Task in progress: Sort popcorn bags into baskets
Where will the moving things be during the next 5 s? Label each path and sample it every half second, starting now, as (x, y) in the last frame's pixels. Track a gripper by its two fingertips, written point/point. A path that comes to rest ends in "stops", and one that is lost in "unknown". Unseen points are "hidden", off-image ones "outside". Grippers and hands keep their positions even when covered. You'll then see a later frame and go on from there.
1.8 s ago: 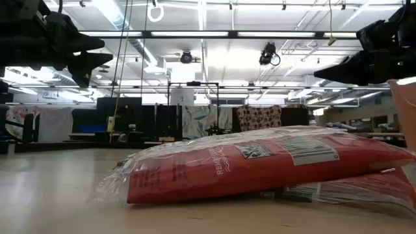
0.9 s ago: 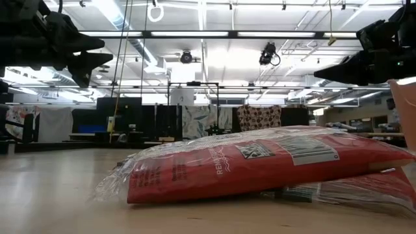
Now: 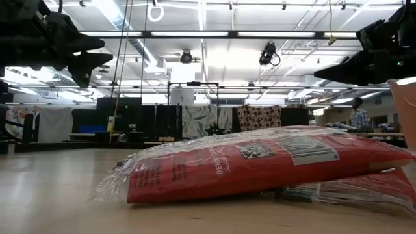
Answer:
robot's left gripper: (113, 58)/(107, 46) (113, 58)/(107, 46) (115, 50)/(114, 37) (111, 35)/(107, 20) (105, 6)/outside (147, 7)/outside outside (215, 13)/outside (223, 66)/(235, 35) (254, 86)/(272, 59) (245, 136)/(265, 117)
robot's right gripper: (315, 75)/(314, 75) (315, 75)/(314, 75) (315, 75)/(314, 75) (313, 71)/(313, 71) (321, 28)/(320, 34) (311, 18)/(310, 25) outside outside outside outside outside

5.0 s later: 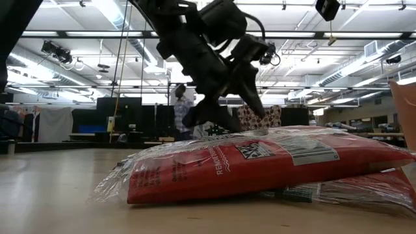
red popcorn bag in clear wrapper: (259, 166) (254, 169) (249, 172) (236, 180) (224, 187) stops
red popcorn bag in clear wrapper: hidden hidden (260, 143) (267, 117) (298, 69) (299, 60) (300, 52) (307, 44) hidden hidden hidden
red popcorn bag in clear wrapper: (348, 183) (351, 184) (356, 186) (362, 187) (365, 189) stops
robot's left gripper: (245, 136)/(265, 117) (250, 144)/(269, 124) (261, 142)/(267, 137) (270, 95)/(271, 94) (297, 37)/(297, 37) (293, 24)/(293, 24) (295, 19)/(296, 19) (293, 19)/(297, 13) (260, 27)/(267, 13) (228, 45)/(234, 34) (227, 46)/(233, 35)
robot's right gripper: outside outside outside outside outside outside/(325, 13) (321, 19)/(314, 35) (327, 28)/(326, 30) outside outside outside

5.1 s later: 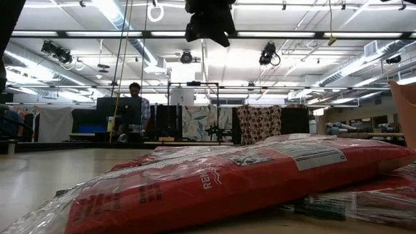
red popcorn bag in clear wrapper: (224, 187) (224, 187) (224, 187) (224, 187) (224, 187) (222, 188) (205, 175) (179, 162) stops
red popcorn bag in clear wrapper: (365, 189) (365, 189) (365, 189) (365, 189) (365, 189) (365, 189) (353, 177) (339, 171) stops
robot's left gripper: (227, 46)/(233, 36) (226, 75)/(232, 67) (214, 110)/(218, 108) (233, 104)/(235, 99) (241, 66)/(244, 40) (283, 98)/(299, 69) (232, 158)/(242, 164) (219, 106)/(231, 102) (260, 104)/(273, 95) (223, 105)/(230, 101) (250, 102)/(255, 93)
robot's right gripper: outside outside outside/(402, 12) outside/(372, 12) outside/(365, 8) outside/(352, 13) outside/(354, 6) outside/(347, 8) (375, 11)/(365, 28) (359, 44)/(352, 57) (330, 58)/(327, 68)

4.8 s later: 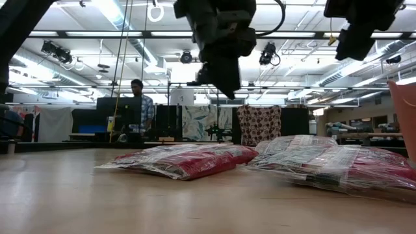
red popcorn bag in clear wrapper: (297, 150) (297, 150) (297, 150) (297, 150) (297, 150) (298, 150) (310, 133) (338, 87) (367, 41) (384, 13) hidden
red popcorn bag in clear wrapper: (339, 171) (339, 171) (339, 171) (339, 171) (339, 171) (341, 172) (345, 174) (345, 176) stops
robot's left gripper: (234, 99)/(239, 91) (260, 116)/(266, 107) (226, 92)/(230, 82) (196, 70)/(197, 63) (190, 30)/(188, 21) (152, 40)/(152, 27) (144, 35)/(144, 20) (159, 22)/(160, 7) (177, 28)/(181, 14) (211, 36)/(215, 20) (207, 66)/(213, 52)
robot's right gripper: (340, 48)/(335, 59) (320, 69)/(319, 79) (305, 89)/(304, 99) (293, 101)/(292, 111) (292, 120)/(294, 128) (286, 133)/(288, 142) (292, 145)/(292, 146) (289, 106)/(289, 106) (324, 19)/(324, 19) outside outside

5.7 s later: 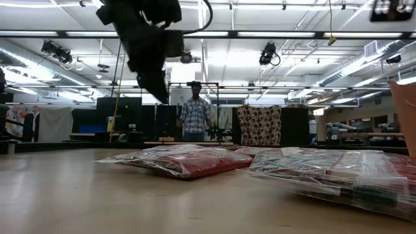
red popcorn bag in clear wrapper: (285, 157) (285, 157) (285, 157) (285, 157) (285, 157) (285, 157) (285, 157) (285, 157) (286, 156) (289, 155) (282, 133)
robot's left gripper: (166, 105)/(166, 101) (190, 53)/(191, 40) (204, 41)/(206, 31) (203, 63)/(206, 60) (174, 70)/(173, 64) (203, 69)/(203, 67) (200, 68)/(201, 61) (181, 56)/(182, 44) (176, 52)/(176, 39) (169, 54)/(168, 41) (186, 57)/(188, 46)
robot's right gripper: outside (287, 2)/(289, 9) (272, 29)/(272, 35) (274, 6)/(274, 13) (255, 47)/(256, 52) (277, 45)/(278, 51) (277, 92)/(277, 96) (253, 131)/(255, 135) (255, 152)/(256, 156) (253, 153)/(254, 154) (253, 120)/(253, 120)

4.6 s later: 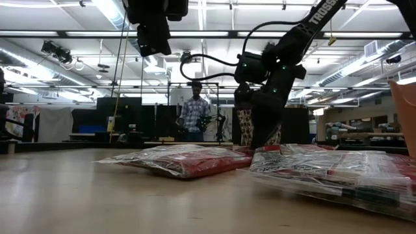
red popcorn bag in clear wrapper: (289, 155) (281, 127) (292, 23) (389, 16) hidden hidden hidden hidden hidden hidden hidden
robot's left gripper: (169, 54)/(168, 41) (192, 67)/(194, 56) (197, 80)/(199, 70) (201, 77)/(204, 67) (201, 77)/(203, 67) (200, 78)/(202, 68) (199, 86)/(201, 80) (205, 94)/(208, 91) (231, 118)/(236, 119) (239, 136)/(242, 145) (231, 148)/(232, 155)
robot's right gripper: (254, 151)/(254, 151) (252, 107)/(252, 107) (270, 23)/(270, 24) (386, 18)/(386, 20) outside outside (364, 1)/(370, 17) (327, 21)/(331, 33) (319, 23)/(323, 34) stops

